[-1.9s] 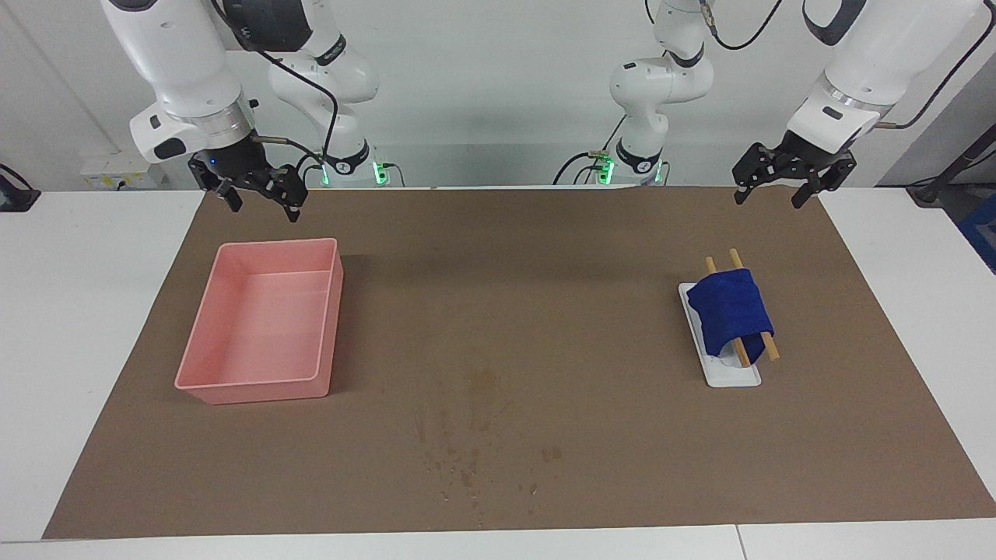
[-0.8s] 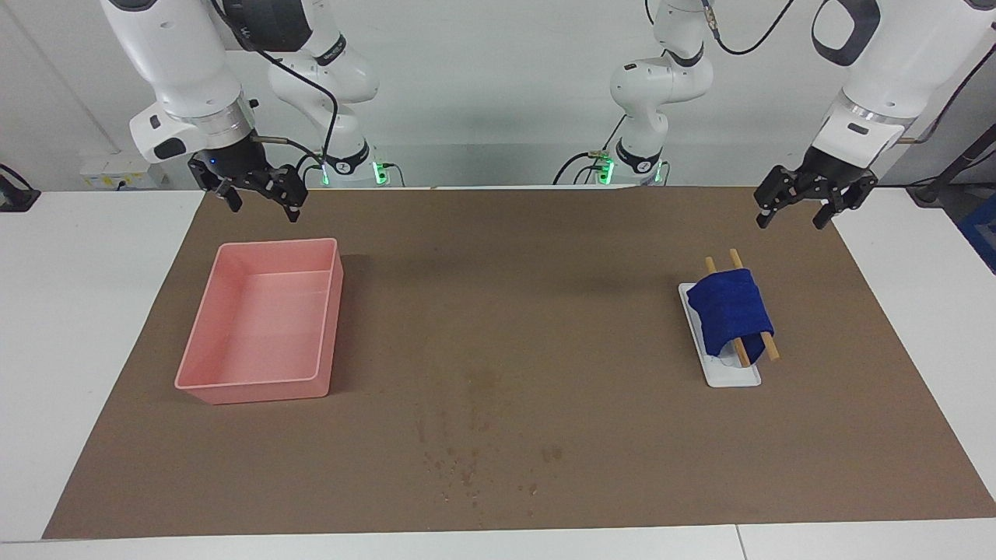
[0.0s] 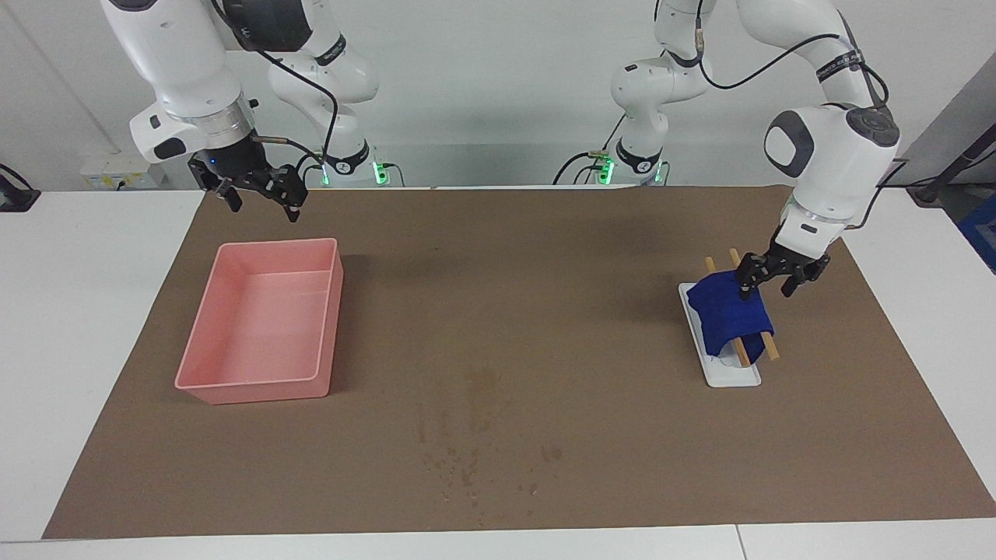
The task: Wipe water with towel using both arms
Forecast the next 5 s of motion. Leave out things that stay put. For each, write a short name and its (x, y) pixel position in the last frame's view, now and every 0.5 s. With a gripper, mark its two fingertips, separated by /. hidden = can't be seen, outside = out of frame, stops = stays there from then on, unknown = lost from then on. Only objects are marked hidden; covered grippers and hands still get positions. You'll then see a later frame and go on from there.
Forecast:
blue towel: (730, 311) (730, 311) (733, 308) (734, 301) (687, 275) (615, 265) (564, 259) (546, 258) (546, 258) (543, 259) (531, 263)
robot's left gripper: (739, 303)/(775, 300) (744, 306)/(761, 304) (754, 303)/(757, 303) (750, 285)/(753, 285) (702, 258)/(703, 257) (616, 243)/(616, 242) (570, 236)/(569, 234) (562, 239)/(561, 237) (562, 239)/(561, 237) (562, 242)/(561, 239) (542, 237)/(540, 234)
robot's right gripper: (240, 207)/(293, 217) (240, 207)/(293, 217) (240, 207)/(293, 217) (240, 207)/(293, 217) (240, 207)/(293, 217) (240, 207)/(293, 217) (240, 207)/(293, 217) (240, 207)/(293, 217) (240, 206)/(292, 216) (322, 209)/(352, 229) (426, 222)/(428, 255)

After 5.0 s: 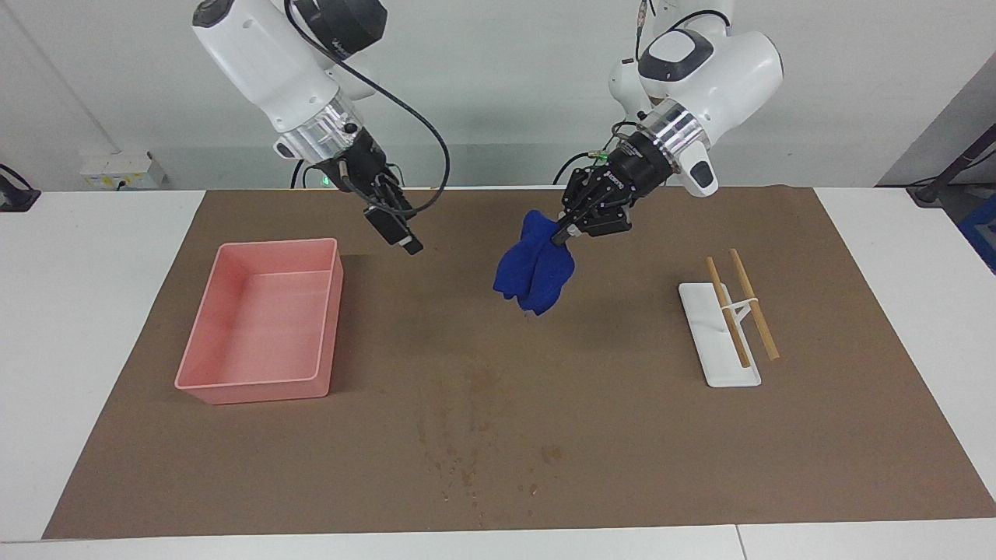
blue towel: (534, 264) (500, 254) (473, 247) (471, 250) (460, 264) (457, 303) (475, 365) (496, 392) (490, 377) (466, 357) (442, 313)
robot's left gripper: (546, 239)/(544, 236) (509, 223)/(508, 220) (482, 217)/(480, 214) (485, 219)/(483, 217) (530, 241)/(507, 216) (617, 271)/(585, 245) (621, 265)/(648, 253) (693, 240)/(745, 238) (747, 224)/(799, 224) (749, 220)/(802, 221) (729, 217)/(781, 220)
robot's right gripper: (419, 220)/(422, 252) (460, 229)/(454, 265) (486, 234)/(482, 263) (484, 247)/(482, 258) (473, 254)/(472, 263) (468, 306)/(470, 313) (488, 380)/(491, 387) (512, 387)/(516, 393) (499, 369)/(503, 375) (474, 350)/(478, 356) (455, 305)/(460, 312)

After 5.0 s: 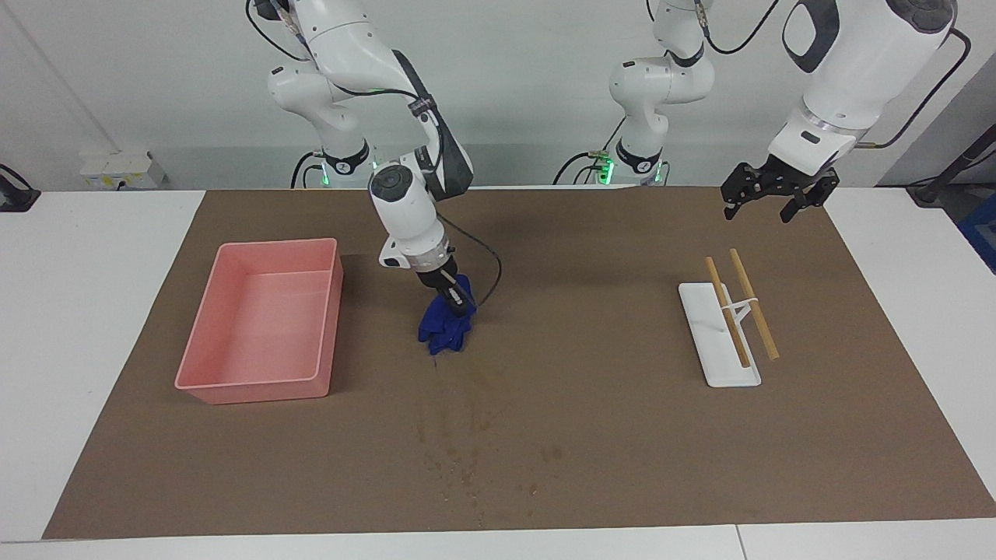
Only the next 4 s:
blue towel: (447, 316) (398, 289) (324, 280) (285, 293) (293, 301) (303, 300) stops
robot's right gripper: (456, 310)/(461, 316) (422, 286)/(429, 291) (330, 264)/(338, 268) (282, 285)/(292, 287) (279, 288)/(298, 291) (244, 268)/(288, 274) (221, 221)/(277, 225) (239, 204)/(296, 208) (236, 205)/(292, 210)

